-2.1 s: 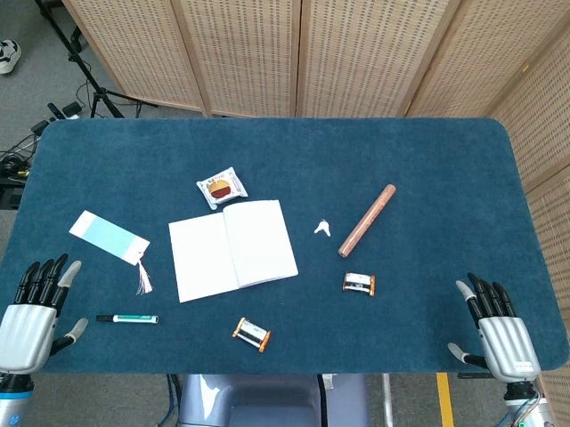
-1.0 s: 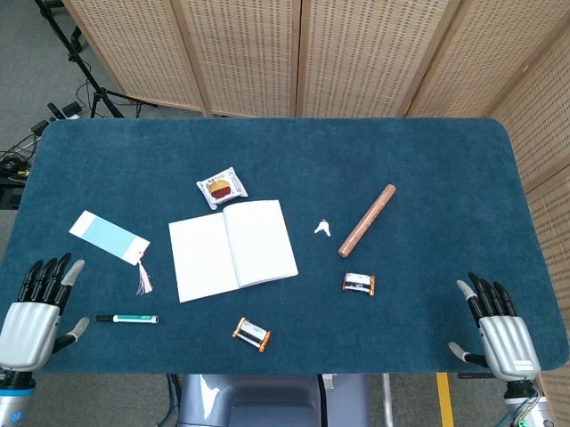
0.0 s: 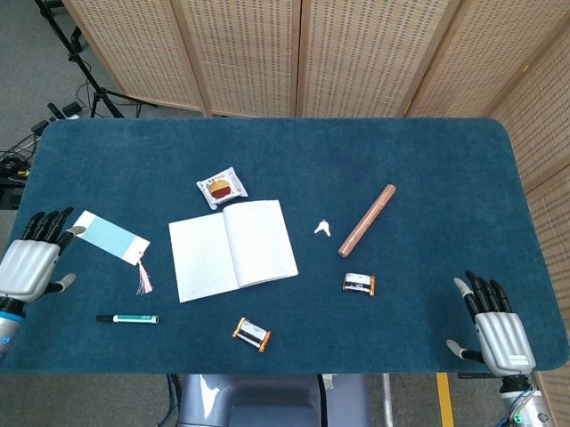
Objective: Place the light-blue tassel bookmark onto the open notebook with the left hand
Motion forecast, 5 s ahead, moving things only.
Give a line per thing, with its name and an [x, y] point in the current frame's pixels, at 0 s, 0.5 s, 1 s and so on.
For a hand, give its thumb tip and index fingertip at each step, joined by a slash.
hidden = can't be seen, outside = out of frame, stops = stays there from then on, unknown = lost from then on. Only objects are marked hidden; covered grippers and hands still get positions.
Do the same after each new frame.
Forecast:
light-blue tassel bookmark: [110, 238] [110, 238] [110, 238] [110, 238] [110, 238] [110, 238] [110, 238] [110, 238] [110, 238] [111, 234] [115, 226]
left robot hand: [73, 276]/[84, 229] [65, 256]/[78, 213] [85, 250]/[105, 213] [95, 245]/[113, 219] [100, 245]/[118, 221] [103, 246]/[121, 222] [105, 246]/[123, 223] [105, 244]/[123, 224] [106, 242]/[123, 225] [108, 238]/[124, 222] [112, 229]/[128, 213]
right robot hand: [448, 341]/[455, 279] [448, 337]/[457, 276] [452, 332]/[461, 271] stops

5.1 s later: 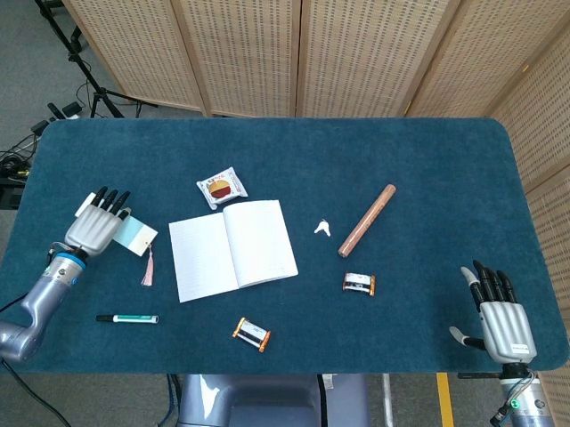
light-blue tassel bookmark: [116, 224] [154, 224] [199, 235] [207, 252] [205, 257] [208, 260] [210, 259] [209, 255] [208, 252] stops
left robot hand: [112, 228]/[129, 211] [150, 228]/[169, 213] [193, 238]/[216, 225] [202, 254]/[225, 244] [200, 259]/[222, 250] [203, 262]/[225, 254] [205, 260]/[227, 253] [204, 258]/[225, 250] [201, 255]/[224, 247] [198, 256]/[224, 245] [193, 260]/[224, 242]
right robot hand: [451, 328]/[462, 269] [455, 327]/[469, 267] [460, 326]/[476, 265] [463, 324]/[480, 264] [463, 323]/[480, 262] stops

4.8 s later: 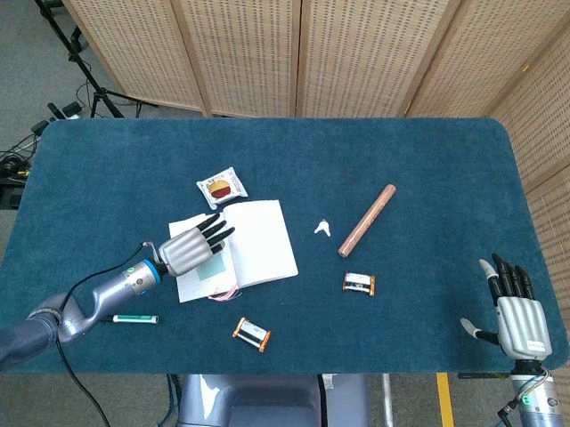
light-blue tassel bookmark: [205, 254] [205, 254] [205, 254] [205, 254] [205, 254] [205, 254] [205, 254] [209, 253] [214, 252] stops
left robot hand: [194, 259]/[224, 244] [189, 264]/[223, 241] [174, 285]/[206, 247] [159, 290]/[186, 248] [167, 286]/[191, 246] [169, 288]/[194, 249] [173, 289]/[198, 250] [177, 288]/[202, 249] [180, 286]/[207, 248] [185, 286]/[212, 248] [183, 281]/[211, 240]

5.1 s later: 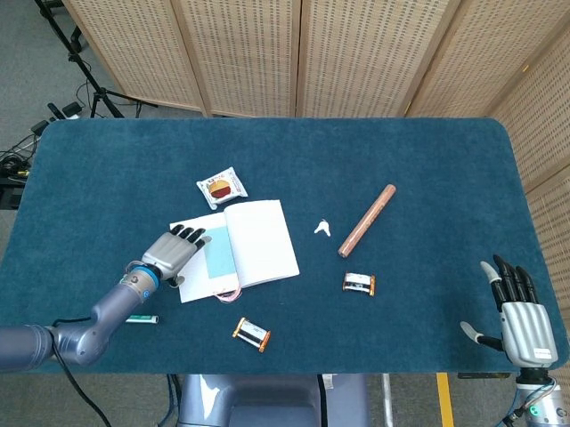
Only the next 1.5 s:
left robot hand: [183, 279]/[210, 238] [167, 265]/[187, 214] [102, 288]/[93, 234] [87, 292]/[75, 238]
right robot hand: [461, 323]/[482, 262] [460, 325]/[478, 264] [460, 325]/[476, 264] [453, 328]/[468, 267]

